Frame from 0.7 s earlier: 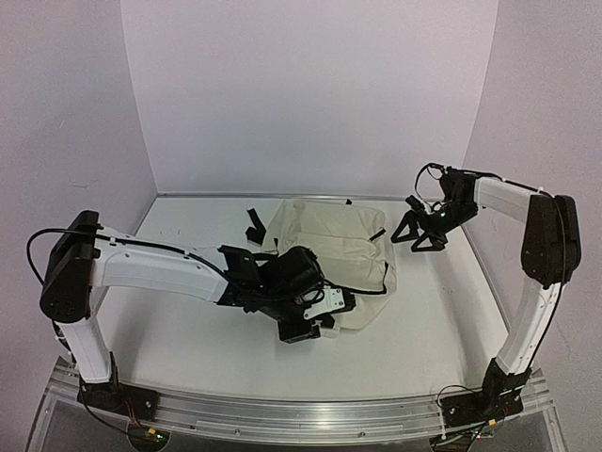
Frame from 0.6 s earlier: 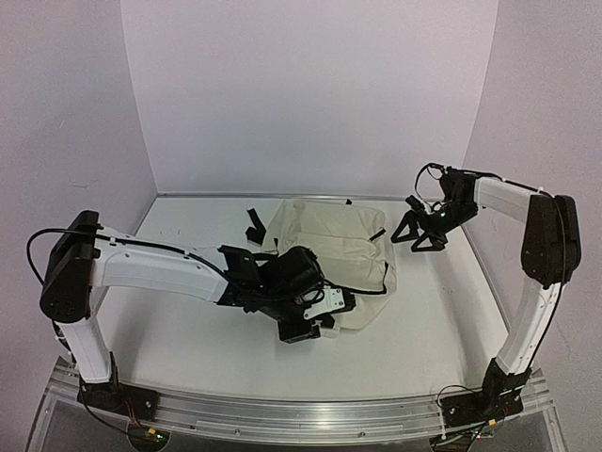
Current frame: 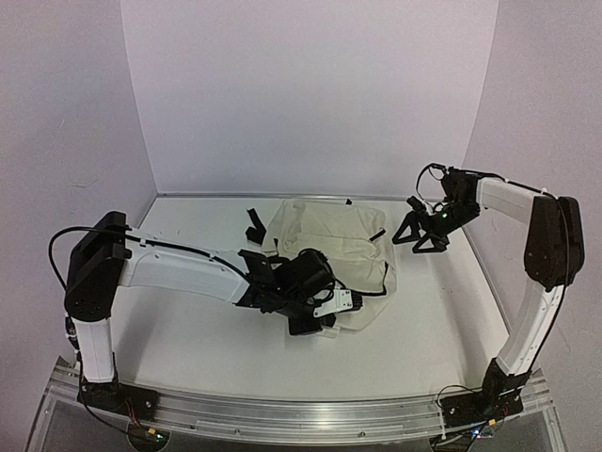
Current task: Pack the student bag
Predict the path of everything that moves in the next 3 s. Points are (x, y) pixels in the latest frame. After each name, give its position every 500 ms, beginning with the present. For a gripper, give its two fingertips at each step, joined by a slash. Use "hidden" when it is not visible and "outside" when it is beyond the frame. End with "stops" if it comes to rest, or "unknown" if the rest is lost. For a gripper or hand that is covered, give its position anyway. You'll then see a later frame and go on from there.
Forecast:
cream backpack with black zipper: (330, 263) (334, 234) (338, 223) (338, 274) (335, 274) (305, 269) (313, 272)
robot's left gripper: (321, 313)/(322, 320) (335, 232)/(335, 232) (349, 239)/(350, 241) (313, 255)/(340, 271) (239, 268)/(267, 254) (247, 275)/(265, 263) (247, 297)/(268, 286)
robot's right gripper: (394, 241)/(414, 251) (398, 232)/(419, 241) (402, 239)/(421, 250) (402, 251)/(422, 264) (379, 263)/(399, 274) (351, 273)/(371, 281) (362, 279)/(382, 287)

